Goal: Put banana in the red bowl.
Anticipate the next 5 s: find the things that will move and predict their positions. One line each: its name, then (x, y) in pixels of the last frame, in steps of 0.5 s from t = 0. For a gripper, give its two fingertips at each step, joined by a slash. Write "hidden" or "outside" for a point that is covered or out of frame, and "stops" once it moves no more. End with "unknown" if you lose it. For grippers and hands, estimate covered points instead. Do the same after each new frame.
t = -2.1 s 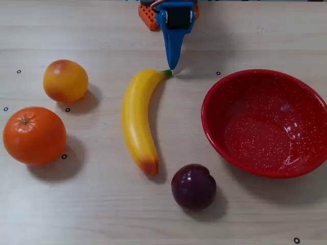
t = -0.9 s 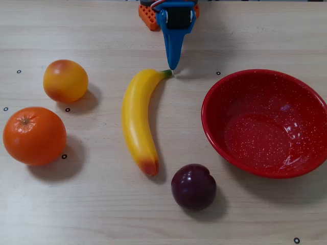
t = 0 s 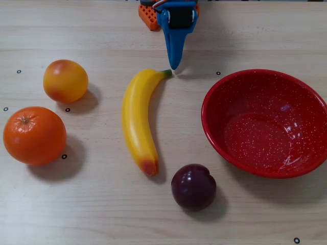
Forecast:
blue gripper: (173, 69)/(174, 69) (173, 69)/(175, 70) (175, 60)/(177, 60) (162, 58)/(166, 58) (141, 49)/(149, 52) (118, 70)/(152, 78) (113, 92)/(166, 95) (110, 111)/(162, 113) (109, 121)/(160, 124) (115, 122)/(166, 124) (118, 120)/(163, 123)

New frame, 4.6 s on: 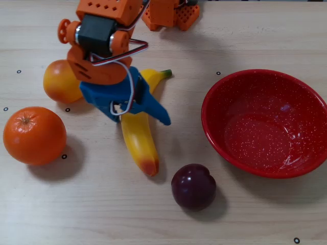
yellow banana: (139, 119) (139, 117) (139, 114) (140, 111) (141, 106) (143, 100) (157, 82) (177, 47) (218, 35) (262, 56) (272, 90)
blue gripper: (117, 121)/(168, 124) (119, 120)/(162, 123) (120, 118)/(156, 122) (122, 116)/(152, 120) (121, 111)/(154, 115) (121, 107)/(156, 111) (135, 91)/(172, 93) (153, 59)/(194, 56) (189, 50)/(233, 39) (229, 70)/(275, 57) (245, 97)/(289, 89)

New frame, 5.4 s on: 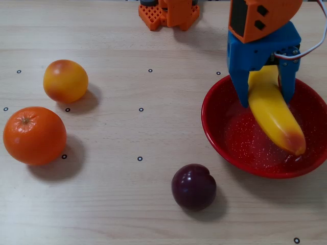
yellow banana: (272, 102) (269, 107) (265, 111) (262, 109) (258, 105) (255, 101) stops
blue gripper: (245, 107)/(286, 104) (245, 121)/(291, 114) (244, 134)/(296, 124) (248, 134)/(288, 126) (254, 131)/(276, 125) (254, 121)/(262, 118) (226, 86)/(233, 84) (184, 57)/(187, 57) (168, 63)/(170, 63) (169, 72)/(170, 73) (170, 71)/(170, 72)

